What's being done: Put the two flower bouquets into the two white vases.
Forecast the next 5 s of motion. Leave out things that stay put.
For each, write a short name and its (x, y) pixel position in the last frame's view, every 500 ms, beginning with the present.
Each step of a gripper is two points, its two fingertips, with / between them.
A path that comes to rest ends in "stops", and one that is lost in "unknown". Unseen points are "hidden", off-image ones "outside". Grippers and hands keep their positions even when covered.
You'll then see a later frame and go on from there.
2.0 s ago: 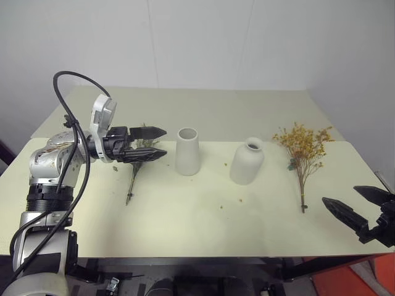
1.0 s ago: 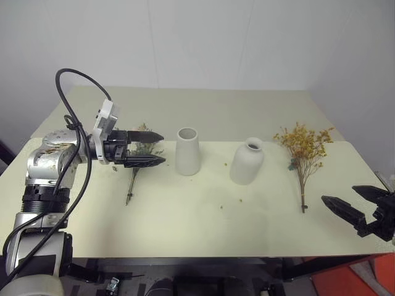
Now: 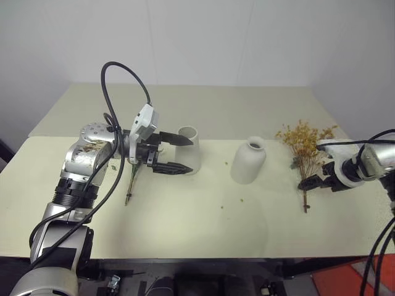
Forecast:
yellow flower bouquet: (303, 158) (303, 158) (288, 155) (312, 120) (338, 53) (325, 43) (299, 54) (288, 77) (284, 98) (266, 109) (257, 112)
left gripper: (193, 144)/(193, 170) (191, 149)/(191, 175) (188, 149)/(188, 175) (186, 148)/(186, 175) (183, 147)/(183, 173) (181, 146)/(182, 172) (180, 147)/(181, 172) stops
right gripper: (322, 166)/(298, 187) (310, 171)/(289, 191) (298, 177)/(297, 191) (314, 158)/(313, 167) (303, 109)/(303, 115) (279, 104)/(278, 109) (252, 118)/(251, 123) (260, 118)/(250, 120) (265, 123)/(249, 129) (265, 125)/(244, 136) (276, 141)/(254, 157)

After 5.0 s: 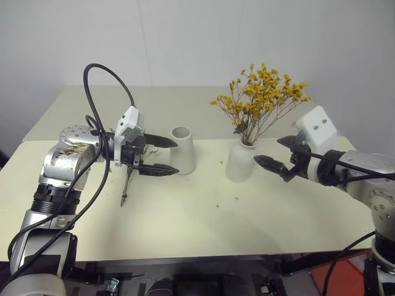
green and pink flower bouquet: (133, 158) (133, 158) (133, 158) (133, 158) (133, 158) (133, 158) (134, 158) (138, 158) (142, 154) (147, 136) (144, 149)
left gripper: (178, 145)/(180, 171) (173, 126)/(180, 150) (114, 141)/(131, 152) (113, 157)/(128, 168) (123, 164)/(134, 181) (126, 167)/(139, 185) (126, 169)/(136, 185) (128, 174)/(134, 184) (131, 172)/(133, 178) (135, 145)/(136, 149) (133, 165)/(135, 170)
right gripper: (276, 141)/(254, 157) (269, 148)/(251, 174) (239, 147)/(226, 171) (215, 152)/(204, 175) (209, 155)/(198, 177) (213, 155)/(200, 175) (212, 154)/(199, 174) (212, 154)/(198, 174) (212, 154)/(199, 174) (214, 150)/(201, 170) (217, 150)/(203, 169)

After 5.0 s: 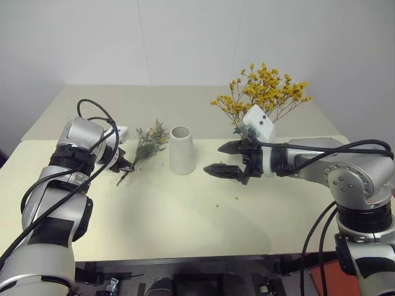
green and pink flower bouquet: (144, 149) (143, 154) (145, 112) (148, 60) (155, 41) (176, 49) (183, 51) (185, 67) (185, 90) (183, 103) (182, 111)
left gripper: (133, 165)/(135, 170) (133, 173)/(135, 178) (139, 144)/(140, 148) (147, 108)/(145, 112) (167, 90)/(166, 95) (186, 99)/(185, 103) (192, 102)/(190, 105) (190, 104)/(192, 109) (183, 107)/(187, 113) (168, 110)/(172, 117) (157, 122)/(158, 130)
right gripper: (217, 150)/(203, 169) (218, 150)/(203, 170) (220, 148)/(205, 168) (223, 146)/(207, 166) (227, 139)/(209, 158) (232, 135)/(211, 155) (236, 134)/(213, 153) (235, 136)/(213, 155) (234, 137)/(212, 156) (234, 140)/(212, 158) (247, 145)/(226, 164)

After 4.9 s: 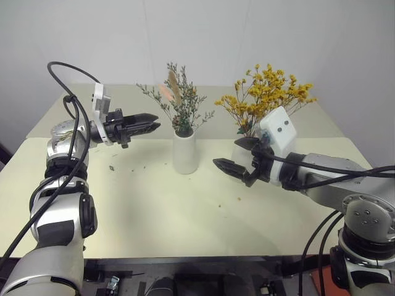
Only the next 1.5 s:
left gripper: (159, 117)/(160, 125) (150, 137)/(151, 149) (148, 139)/(150, 163) (150, 137)/(151, 162)
right gripper: (234, 142)/(213, 160) (296, 156)/(274, 179) (334, 162)/(311, 186) (332, 165)/(312, 191)

